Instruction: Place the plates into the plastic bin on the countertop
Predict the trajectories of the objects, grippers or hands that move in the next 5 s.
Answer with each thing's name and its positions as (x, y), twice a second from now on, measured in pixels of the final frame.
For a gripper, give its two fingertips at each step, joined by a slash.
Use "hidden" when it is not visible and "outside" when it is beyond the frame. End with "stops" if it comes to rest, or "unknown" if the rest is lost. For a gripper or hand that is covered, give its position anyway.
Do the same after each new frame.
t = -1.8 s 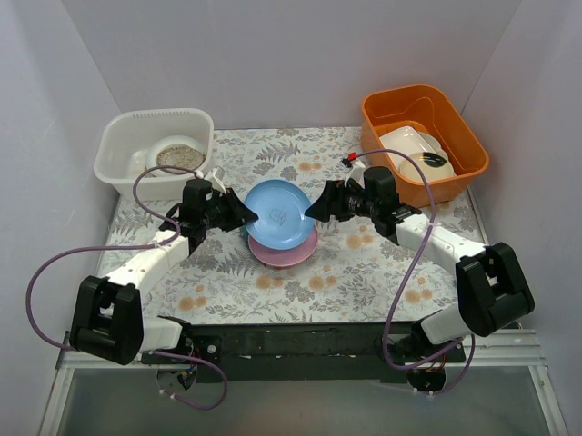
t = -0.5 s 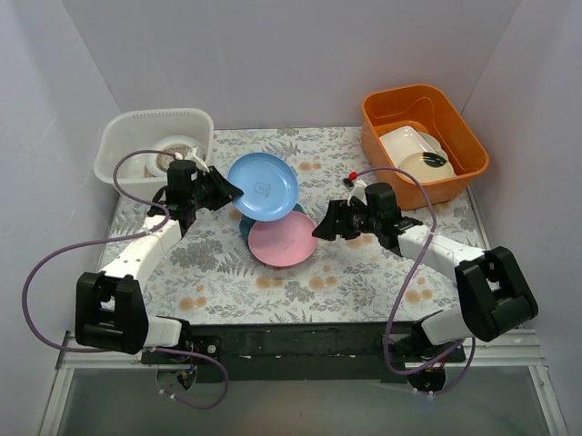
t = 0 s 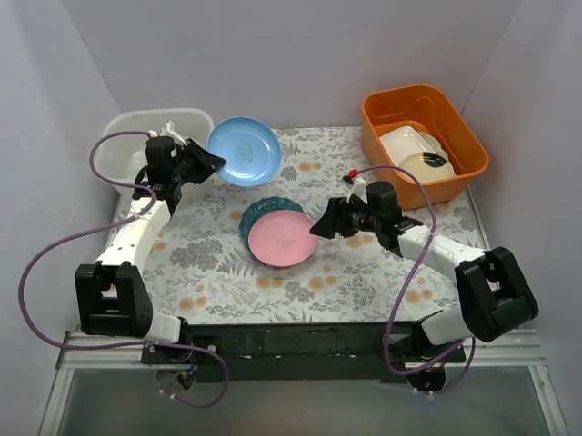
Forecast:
light blue plate: (244, 152) (220, 134) (194, 122) (177, 127) (171, 138) (173, 145) (176, 147) stops
robot's left gripper: (221, 163)/(224, 161) (201, 148)/(203, 145) (177, 138)/(179, 135) (160, 143)/(161, 140) (157, 156)/(159, 153) (158, 160)/(160, 157) (157, 165)/(164, 152) (145, 170)/(160, 143) (156, 155)/(175, 130) (205, 177)/(228, 160) (224, 191)/(248, 176)
robot's right gripper: (310, 230)/(325, 227) (315, 234)/(331, 231) (314, 237)/(330, 234) (314, 238)/(330, 236) (315, 239)/(331, 236) (315, 240)/(331, 237) (315, 240)/(331, 237) (317, 240)/(333, 237) (316, 245)/(332, 243) (310, 237)/(324, 237) (310, 238)/(315, 238)

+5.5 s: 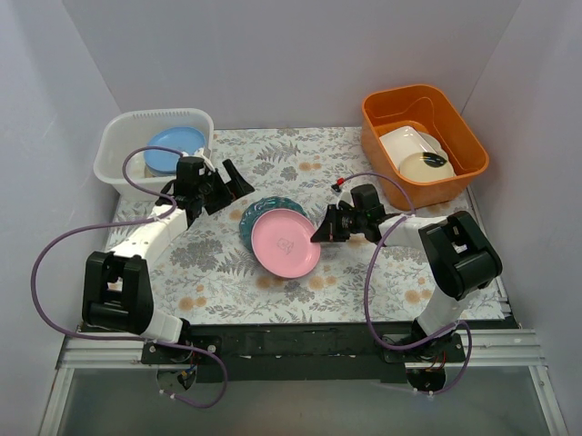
pink plate: (286, 243) (286, 238) (285, 232) (285, 231) (289, 230) (287, 227) (284, 224) (288, 220) (282, 196) (260, 169) (235, 151)
robot's left gripper: (230, 202)/(253, 189) (246, 217)/(266, 205) (253, 230)/(271, 220) (267, 234)/(270, 232) (270, 236)/(273, 234) (266, 233)/(269, 232) (265, 230)/(268, 228) (269, 226)/(272, 225) (263, 205)/(266, 203) (243, 179)/(246, 177) (221, 163)/(224, 160)
robot's right gripper: (312, 239)/(312, 239) (313, 234)/(313, 234) (312, 229)/(312, 229) (310, 226)/(310, 226) (313, 226)/(316, 226) (304, 222)/(321, 221) (307, 221)/(324, 218) (312, 225)/(331, 222) (310, 229)/(328, 225) (312, 233)/(330, 230) (313, 237)/(330, 233)

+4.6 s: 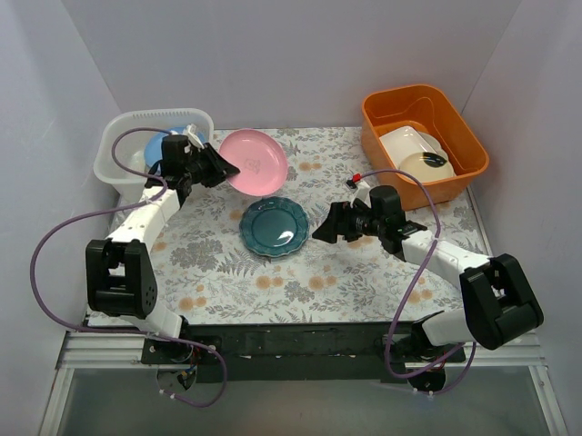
pink plate: (253, 162) (228, 147) (198, 127) (183, 123) (170, 122) (174, 139) (173, 144) (176, 147) stops
robot's left gripper: (236, 172)/(239, 170) (212, 160)/(215, 157) (186, 144)/(188, 140) (172, 144)/(173, 140) (161, 142)/(163, 137) (165, 156)/(167, 152) (164, 161)/(166, 156) (151, 167)/(165, 142) (160, 159)/(177, 134) (190, 160)/(211, 141) (220, 189)/(243, 175)

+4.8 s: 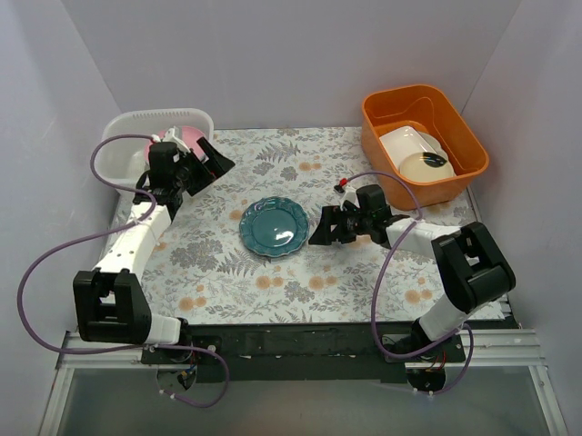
robot's left gripper: (211, 179)/(233, 163) (232, 220)/(254, 207) (229, 235)/(252, 221) (225, 242)/(247, 227) (228, 247)/(250, 233) (229, 251)/(251, 237) (232, 248)/(251, 234) (238, 250)/(255, 235) (243, 251)/(258, 238) (253, 243)/(255, 241) (255, 243)/(257, 241)
robot's right gripper: (309, 241)/(326, 239) (309, 239)/(321, 239) (303, 229)/(309, 231) (301, 227)/(305, 228) (302, 227)/(302, 227) (301, 227)/(301, 227) (303, 225)/(303, 225) (306, 226)/(306, 226) (306, 220)/(306, 220) (303, 221)/(303, 221) (308, 225)/(308, 225)

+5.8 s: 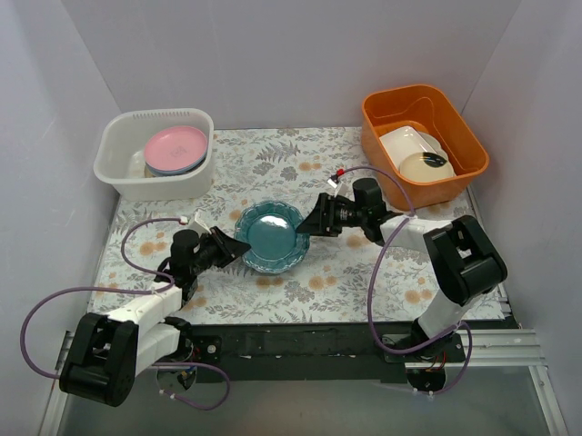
teal scalloped plate: (272, 237) (274, 238) (274, 224) (269, 193) (264, 160) (222, 142) (198, 136) (176, 133) (163, 139) (170, 144) (174, 146)
robot's left gripper: (247, 246)/(249, 244) (249, 246)/(251, 245) (248, 234)/(250, 233) (251, 197)/(254, 195) (238, 166)/(240, 164) (198, 155)/(200, 152) (177, 154)/(178, 151) (158, 150)/(160, 147) (147, 156)/(148, 153) (157, 164)/(158, 161) (157, 162)/(158, 159)
robot's right gripper: (296, 228)/(306, 231) (305, 218)/(322, 218) (307, 223)/(325, 221) (308, 228)/(326, 225) (311, 230)/(329, 226) (308, 234)/(324, 231) (310, 236)/(326, 232) (311, 236)/(328, 232) (308, 238)/(324, 234) (310, 240)/(327, 236) (307, 236)/(324, 232)

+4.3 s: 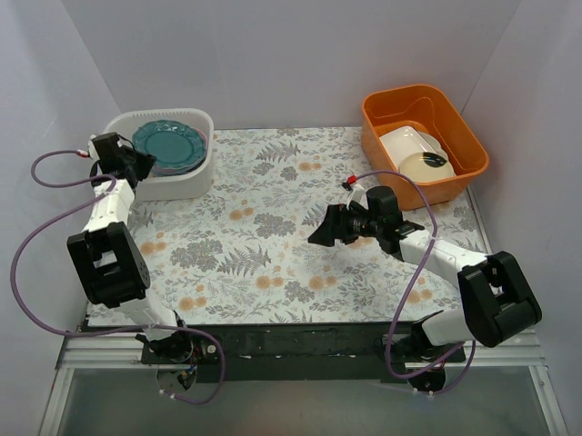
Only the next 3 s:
robot's left gripper: (152, 160)/(153, 157) (158, 162)/(159, 159) (155, 161)/(158, 153) (144, 152)/(156, 126) (188, 148)/(208, 131) (211, 171)/(236, 160) (230, 203)/(256, 195)
robot's right gripper: (308, 239)/(325, 235) (309, 238)/(326, 234) (307, 236)/(324, 232) (309, 231)/(326, 226) (311, 231)/(329, 226) (311, 233)/(330, 228) (320, 230)/(341, 225)

